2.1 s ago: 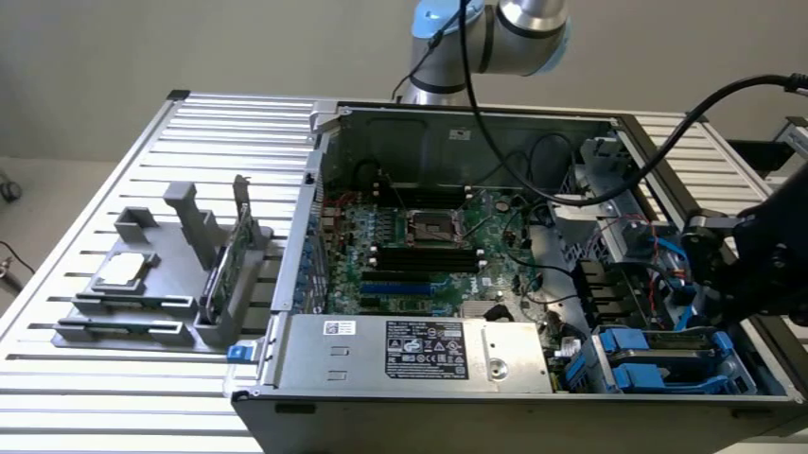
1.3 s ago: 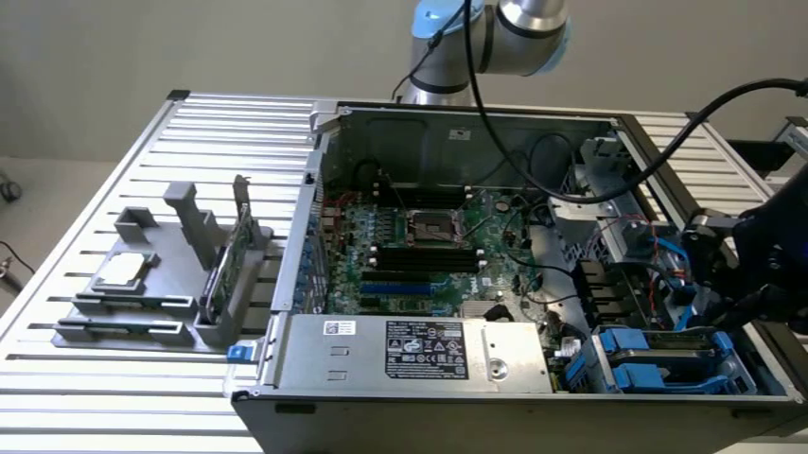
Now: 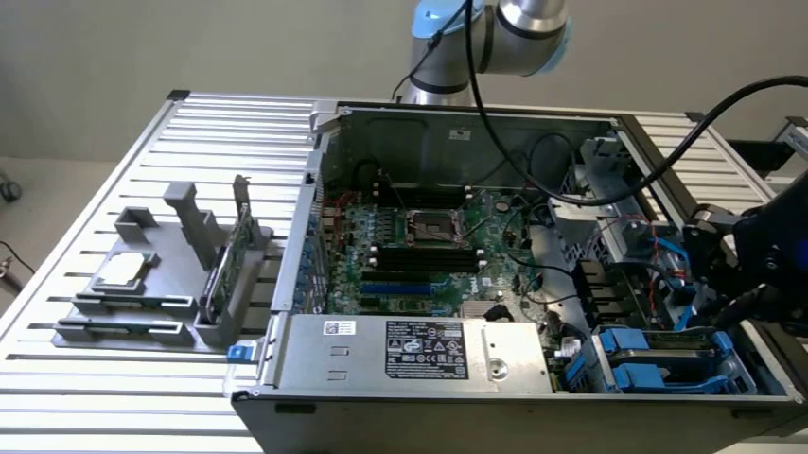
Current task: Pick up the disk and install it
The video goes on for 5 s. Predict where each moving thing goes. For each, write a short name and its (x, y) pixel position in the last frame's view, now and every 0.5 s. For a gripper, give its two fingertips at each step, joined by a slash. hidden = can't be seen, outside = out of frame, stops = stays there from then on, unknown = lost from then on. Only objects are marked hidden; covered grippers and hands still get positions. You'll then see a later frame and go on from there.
gripper: (721, 326)/(706, 317) (721, 329)/(707, 320) (721, 332)/(707, 322) (717, 336)/(704, 326) stops

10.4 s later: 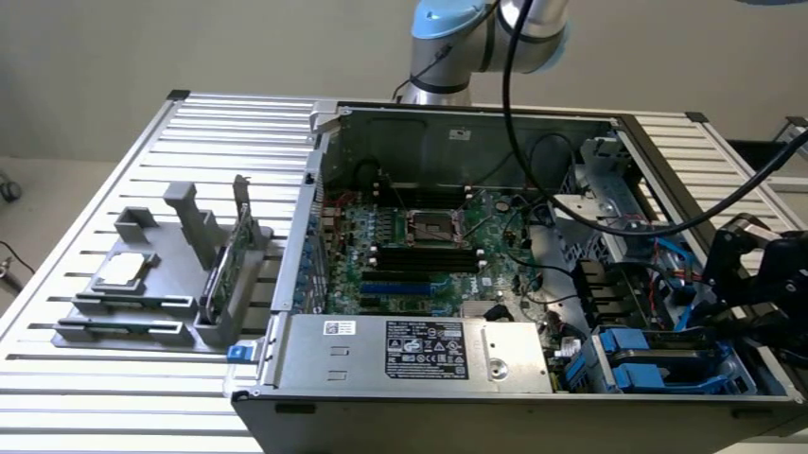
gripper: (716, 339)/(698, 319) (714, 338)/(696, 318) (712, 335)/(694, 316) (707, 332)/(690, 313) (702, 331)/(685, 311) (700, 331)/(683, 311) (700, 332)/(684, 313) (704, 340)/(687, 319) (705, 342)/(688, 322) (705, 342)/(688, 321) (701, 337)/(692, 326)

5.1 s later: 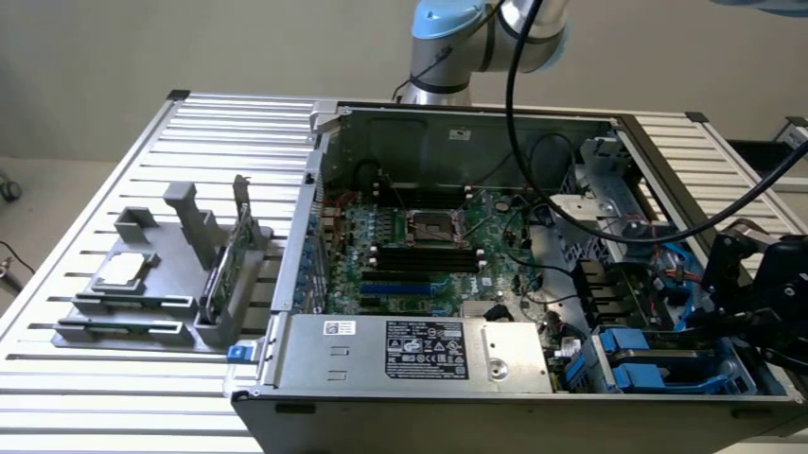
gripper: (701, 337)/(692, 326) (700, 336)/(693, 327) (697, 331)/(692, 325) (695, 329)/(689, 323) (684, 321)/(678, 314) (680, 320)/(674, 313) (682, 319)/(677, 312) (683, 318)/(678, 311) (683, 317)/(678, 310) (676, 319)/(671, 312) (671, 325)/(666, 317)

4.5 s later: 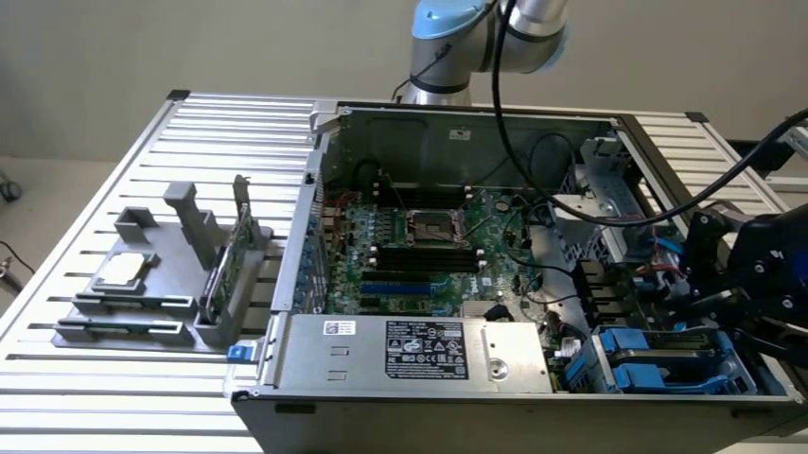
gripper: (676, 319)/(671, 312) (671, 325)/(666, 317) (674, 327)/(669, 320) (677, 326)/(672, 319) (680, 326)/(676, 318) (682, 325)/(678, 318) (681, 324)/(677, 317) (680, 327)/(676, 319) (682, 331)/(678, 324) stops

